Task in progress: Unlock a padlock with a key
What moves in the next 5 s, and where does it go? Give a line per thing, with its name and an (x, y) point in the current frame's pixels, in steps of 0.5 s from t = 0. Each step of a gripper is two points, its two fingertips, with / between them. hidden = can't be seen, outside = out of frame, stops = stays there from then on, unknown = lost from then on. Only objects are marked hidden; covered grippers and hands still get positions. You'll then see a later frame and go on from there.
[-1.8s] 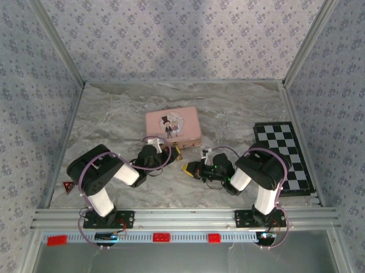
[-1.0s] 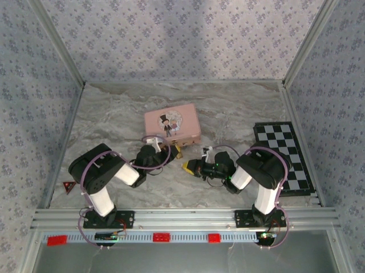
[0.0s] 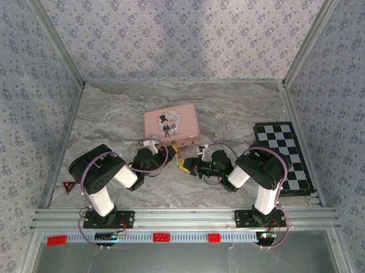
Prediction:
robot's right gripper: (179, 165)/(179, 165) (179, 162)/(179, 162) (179, 162)/(179, 162) (178, 164)/(178, 164) (179, 163)/(179, 163) (178, 162)/(178, 163) (178, 162)/(178, 162) (178, 162)/(178, 162) (177, 160)/(178, 160) (178, 157)/(178, 157) (179, 155)/(179, 155)

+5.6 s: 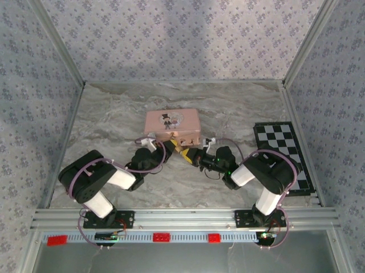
small brass padlock: (177, 147) (181, 149) (181, 156) (179, 155) (175, 156) stops
small silver key: (182, 153) (185, 155) (185, 161) (182, 161) (178, 162) (177, 162) (175, 162) (175, 162) (174, 162) (176, 161) (177, 161)
robot's left gripper: (176, 141)/(176, 141) (180, 144)/(181, 144) (179, 150)/(179, 150) (177, 149)/(178, 149) (172, 150)/(172, 150) stops
robot's right gripper: (182, 152)/(182, 153) (185, 153)/(186, 155) (189, 156)/(192, 160) (192, 160)/(199, 158) (182, 169)/(188, 163) (177, 173)/(181, 166) (177, 167)/(181, 162) (175, 163)/(178, 160) (175, 162)/(176, 160) (176, 160)/(176, 160) (177, 160)/(177, 160)

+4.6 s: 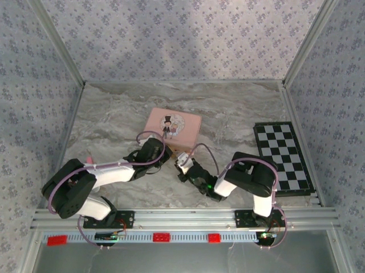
pink tin case with cartoon couple: (172, 131) (172, 130) (172, 130) (172, 130) (173, 129) (173, 128) (174, 126) (177, 124) (183, 122) stops
small brass padlock: (173, 156) (175, 155) (176, 155) (177, 155) (178, 152) (178, 151) (178, 150) (180, 148) (185, 147) stops
small silver key: (176, 161) (178, 161) (179, 160) (181, 160) (182, 157) (181, 157) (180, 155) (180, 153) stops
robot's left gripper: (170, 149)/(171, 149) (171, 149)/(171, 149) (172, 149)/(173, 148) (166, 153)/(172, 147) (139, 138)/(149, 134) (139, 143)/(151, 140) (139, 128)/(152, 125) (154, 130)/(165, 128) (162, 132)/(173, 130) stops
robot's right gripper: (176, 160)/(176, 160) (177, 160)/(177, 160) (178, 160)/(178, 160) (181, 162)/(181, 162) (185, 159)/(185, 159) (190, 147)/(191, 147) (176, 151)/(181, 149) (181, 142)/(188, 139) (189, 139)/(195, 138) (189, 140)/(193, 140) (188, 137)/(191, 137)

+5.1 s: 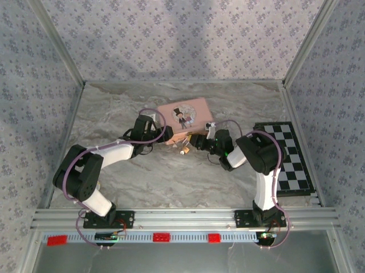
small brass padlock: (186, 147) (186, 147) (186, 147) (187, 147) (190, 146) (193, 142) (196, 140) (202, 140) (217, 151) (223, 166) (223, 170)
small silver key: (182, 152) (182, 152) (182, 152) (184, 152) (185, 150) (188, 146) (192, 143) (198, 142) (213, 155) (221, 171) (223, 176)
robot's left gripper: (161, 132)/(171, 129) (160, 132)/(171, 129) (160, 131)/(171, 128) (160, 132)/(171, 128) (160, 132)/(171, 128) (161, 133)/(172, 129) (162, 134)/(172, 130) (161, 134)/(172, 131) (147, 138)/(160, 136) (136, 151)/(150, 151) (135, 155)/(149, 156)
robot's right gripper: (188, 137)/(191, 137) (189, 137)/(191, 137) (189, 139)/(190, 139) (191, 138)/(191, 138) (194, 138)/(194, 138) (199, 136)/(199, 136) (204, 134)/(204, 135) (210, 134)/(210, 134) (221, 140)/(221, 140) (227, 158)/(227, 158) (225, 162)/(225, 162)

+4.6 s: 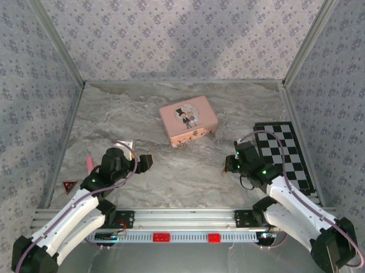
robot's left gripper: (135, 153)/(150, 154) (135, 154)/(149, 156) (135, 154)/(149, 156) (134, 154)/(150, 156) (133, 153)/(149, 156) (107, 145)/(129, 141) (88, 142)/(109, 132) (93, 139)/(113, 133) (98, 135)/(118, 131) stops
robot's right gripper: (227, 160)/(227, 160) (224, 161)/(224, 161) (221, 159)/(221, 159) (219, 155)/(222, 155) (221, 151)/(228, 151) (229, 134)/(244, 133) (232, 133)/(254, 129) (236, 134)/(257, 131) (237, 135)/(257, 132) (239, 134)/(259, 131) (242, 131)/(261, 131)

